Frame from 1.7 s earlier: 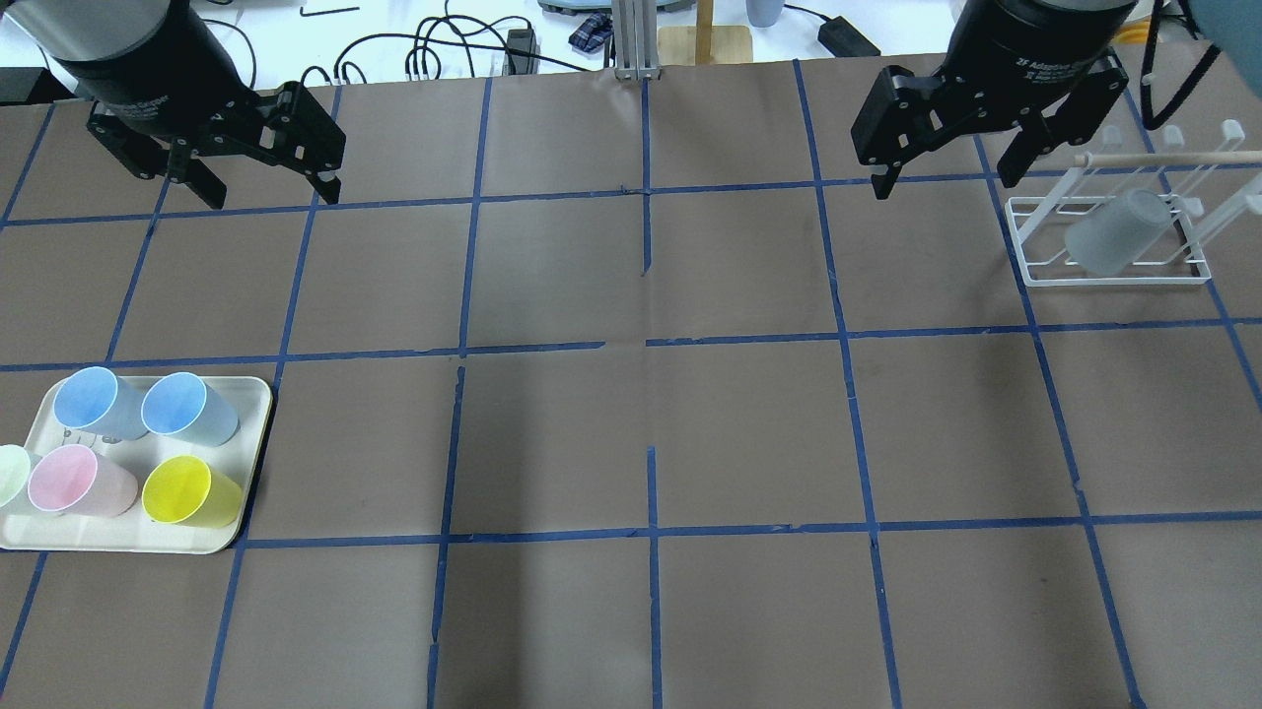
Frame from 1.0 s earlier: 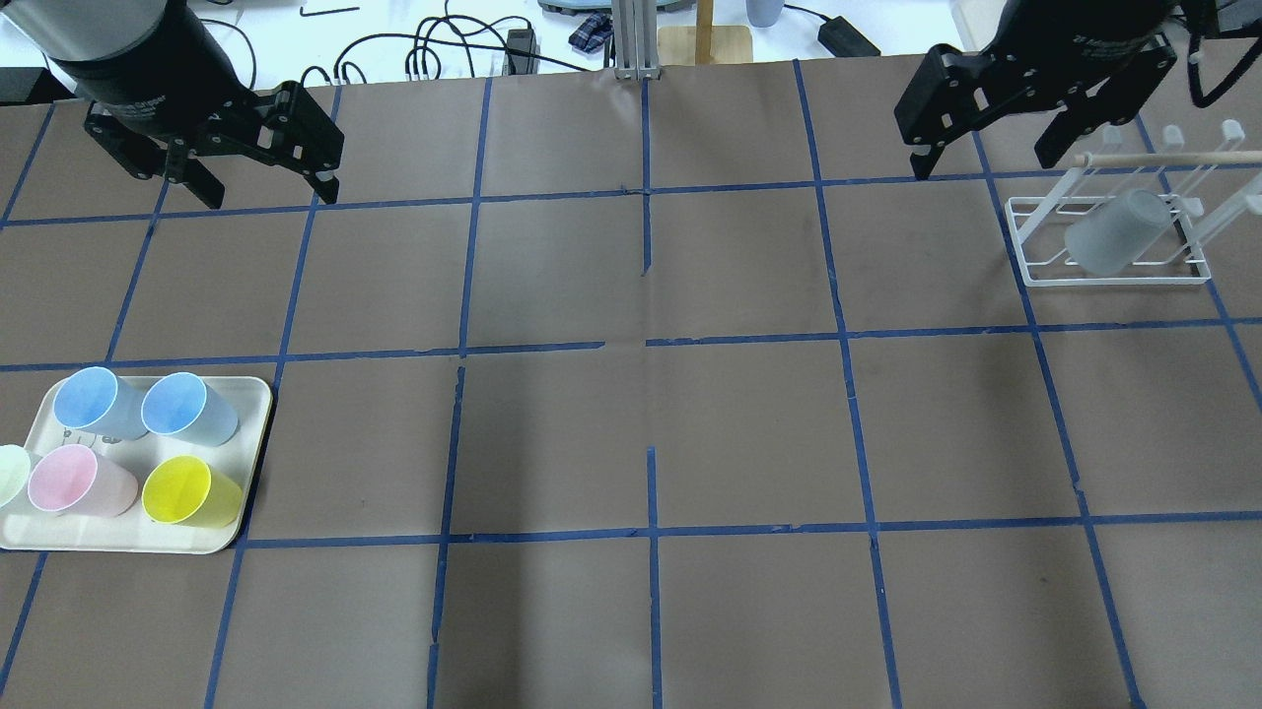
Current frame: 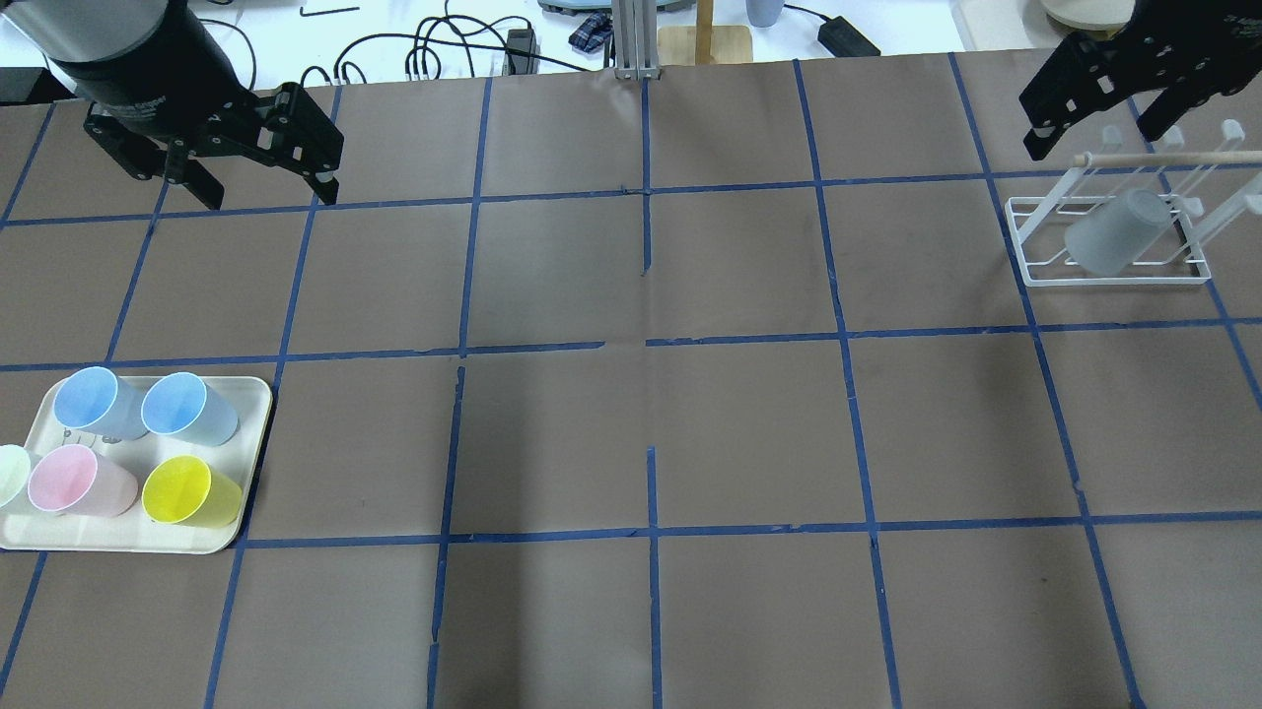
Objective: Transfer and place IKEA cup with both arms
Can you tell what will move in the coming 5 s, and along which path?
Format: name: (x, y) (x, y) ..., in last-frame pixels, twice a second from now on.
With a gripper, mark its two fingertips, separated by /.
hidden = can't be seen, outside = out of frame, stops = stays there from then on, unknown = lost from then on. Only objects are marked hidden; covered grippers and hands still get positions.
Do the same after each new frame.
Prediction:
robot's right gripper: (1043, 148)/(1143, 127) (1056, 176)/(1134, 141) (1085, 216)/(1142, 171) (1115, 225)/(1164, 179) (1113, 226)/(1159, 180) (1106, 235)/(1151, 191) (1104, 235)/(1149, 191) (1107, 227)/(1153, 182) (1104, 229)/(1150, 185) (1100, 232)/(1145, 189) (1094, 229)/(1137, 189)

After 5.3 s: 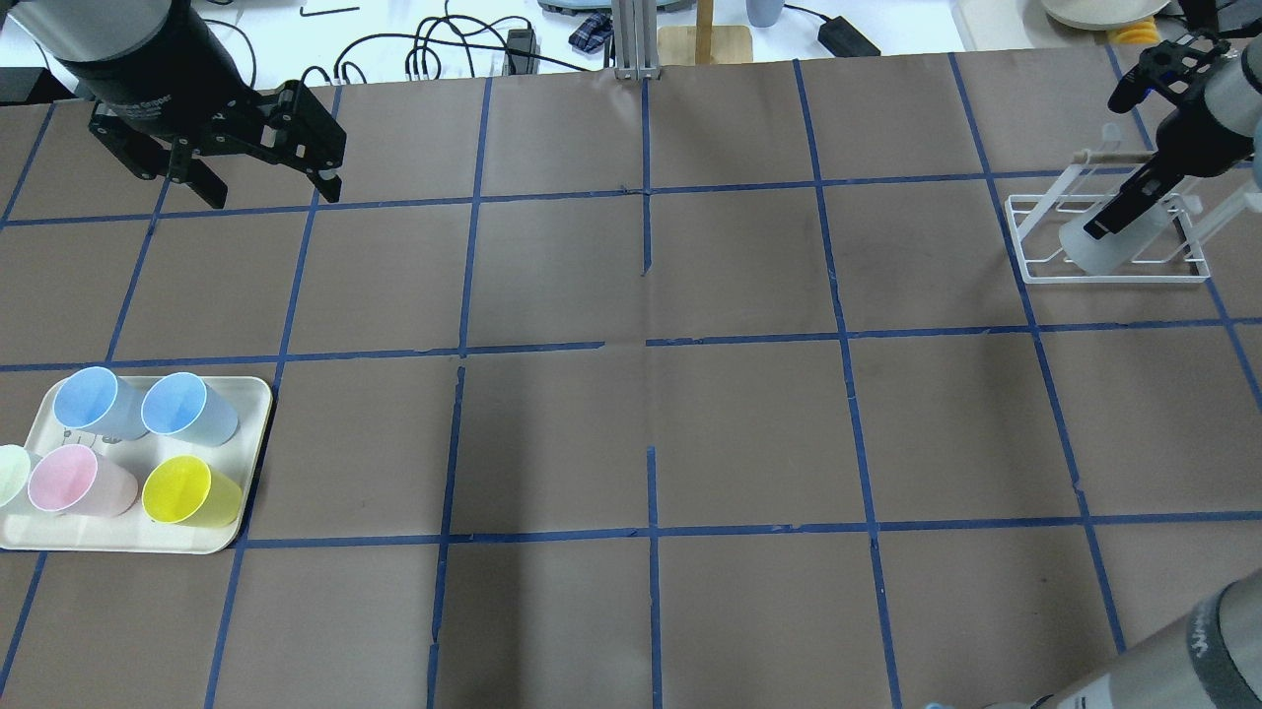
pale grey plastic cup: (1114, 230) (1114, 229) (1115, 227) (1117, 224) (1124, 220) (1136, 213) (1156, 202) (1173, 192) (1103, 176) (959, 144) (793, 112)
robot's left gripper: (227, 200)/(332, 194) (228, 200)/(333, 194) (228, 200)/(333, 194) (227, 199)/(332, 193) (227, 198)/(332, 193) (226, 197)/(330, 191) (224, 191)/(329, 186) (222, 184)/(327, 178) (211, 175)/(309, 154) (214, 196)/(288, 154) (313, 177)/(337, 100)
robot's right gripper: (1100, 231)/(1144, 189) (1107, 234)/(1151, 194) (1109, 231)/(1144, 199) (1115, 226)/(1149, 196) (1122, 222)/(1156, 191) (1140, 211)/(1176, 177) (1164, 201)/(1203, 165) (1187, 191)/(1228, 153) (1142, 178)/(1181, 141) (986, 147)/(1012, 116) (813, 110)/(833, 78)

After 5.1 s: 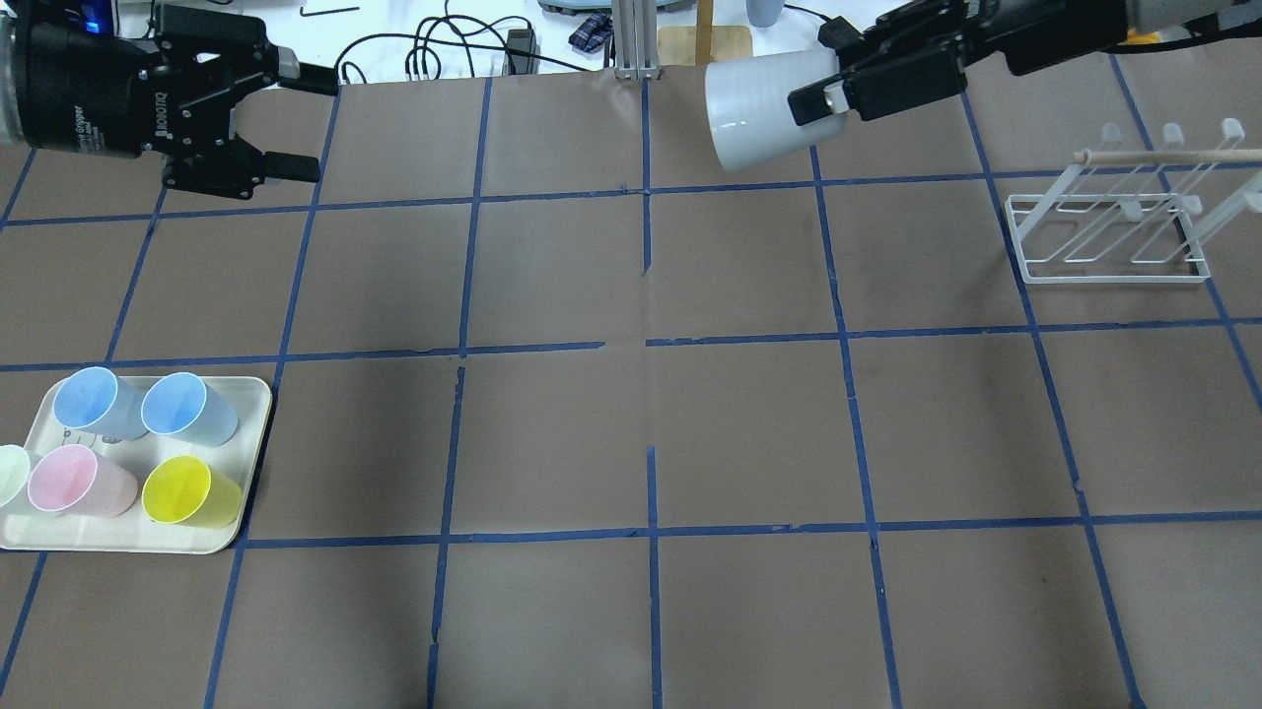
pale grey plastic cup: (775, 108) (645, 121) (599, 120) (582, 106) (575, 95) (574, 84) (575, 81) (573, 81) (572, 75) (572, 63) (575, 58)
robot's left gripper: (322, 167)/(340, 85) (415, 71)/outside (482, 52)/outside (506, 61)/outside (512, 76)/outside (523, 101)/outside (548, 92)/outside (559, 90)/outside (565, 80)/outside (575, 17)/outside (575, 0)/outside
robot's right gripper: (796, 109)/(816, 77) (664, 118)/(683, 79) (609, 132)/(628, 87) (601, 114)/(620, 66) (596, 87)/(614, 39) (599, 82)/(616, 35) (600, 86)/(617, 41) (598, 85)/(617, 43) (598, 85)/(616, 43) (598, 83)/(616, 40) (602, 81)/(625, 30)

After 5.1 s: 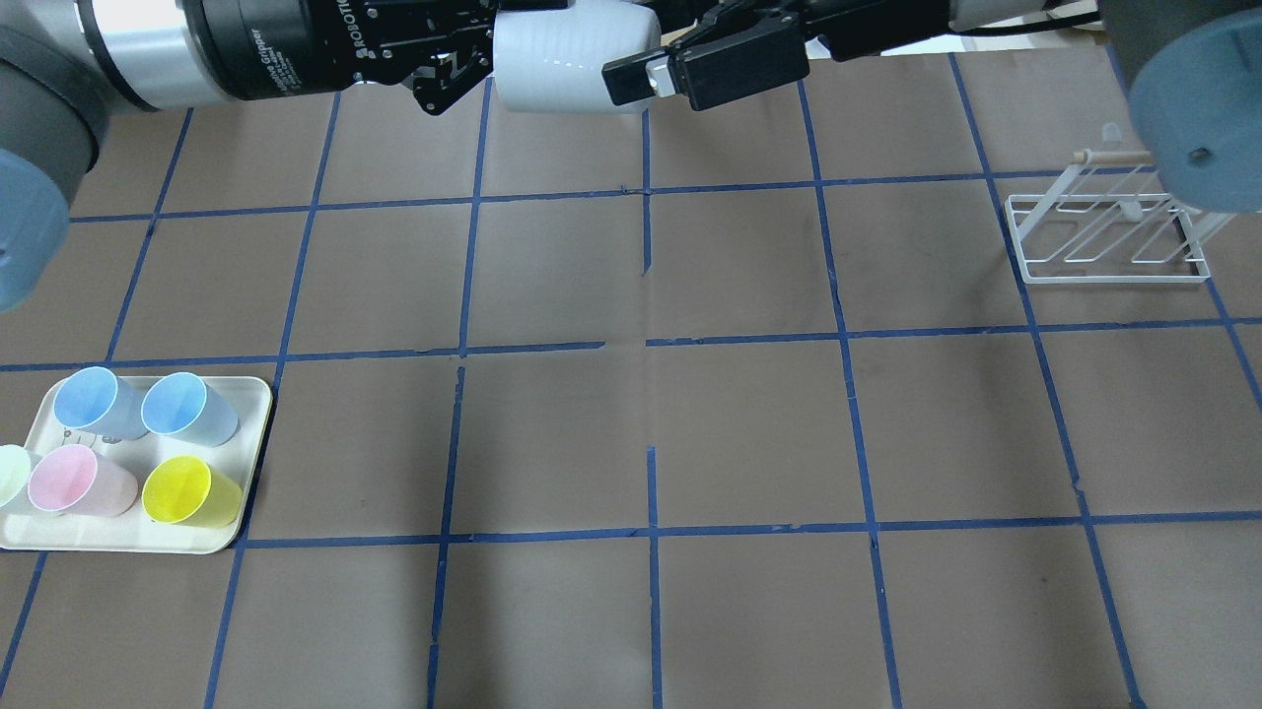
pale grey plastic cup: (576, 57) (473, 112) (371, 167) (233, 236) (49, 319) hidden hidden (1, 398) (10, 401) (20, 404) (26, 405)
robot's left gripper: outside (542, 21)/(542, 13) (394, 117)/(396, 112) (179, 247)/(185, 245) outside outside outside outside (17, 402)/(21, 403) (30, 401)/(33, 401) (40, 396)/(45, 397)
robot's right gripper: (603, 81)/(627, 27) (609, 83)/(636, 26) (665, 162)/(704, 112) (777, 236)/(831, 187) (888, 241)/(971, 192) (899, 209)/(1007, 193) (894, 149)/(1007, 154) (891, 162)/(1003, 167) (906, 160)/(1020, 163) (897, 178)/(1011, 177) (894, 179)/(1007, 177)

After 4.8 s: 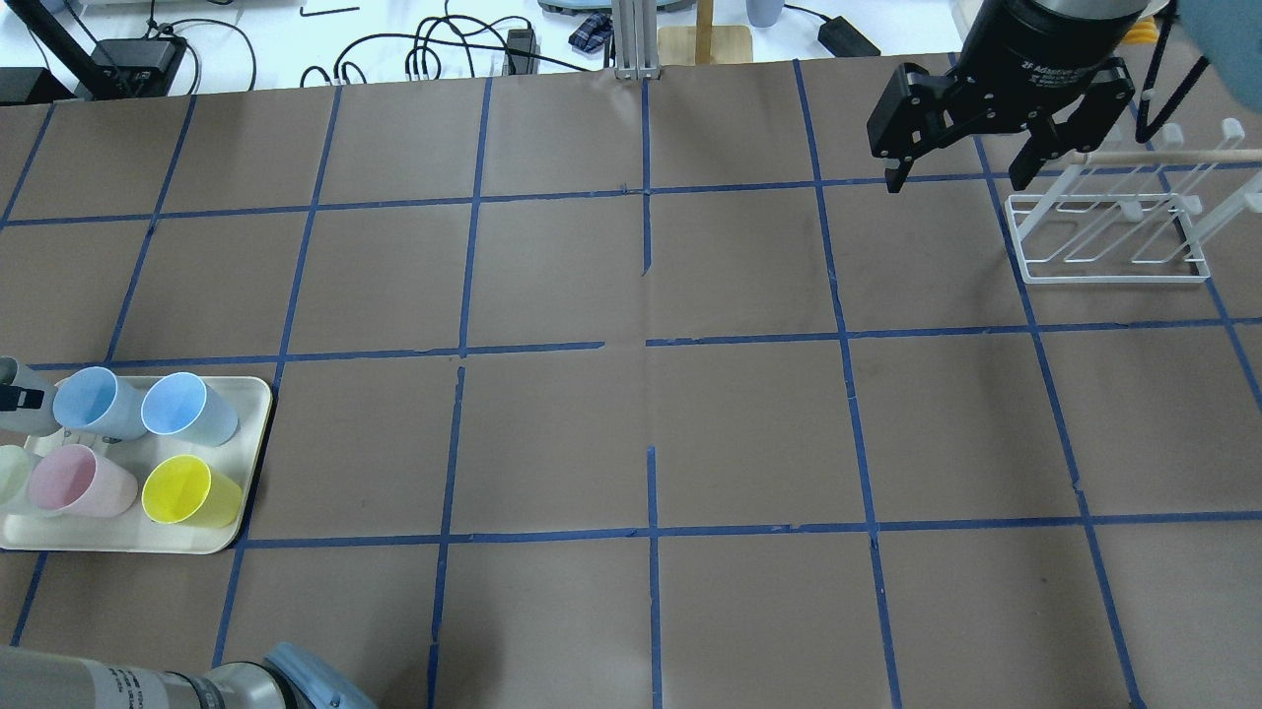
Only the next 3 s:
robot's left gripper: (38, 397)/(41, 397) (35, 395)/(52, 398) outside/(45, 391) outside/(57, 338) (101, 245)/(183, 245) (196, 196)/(294, 190) (244, 195)/(349, 189)

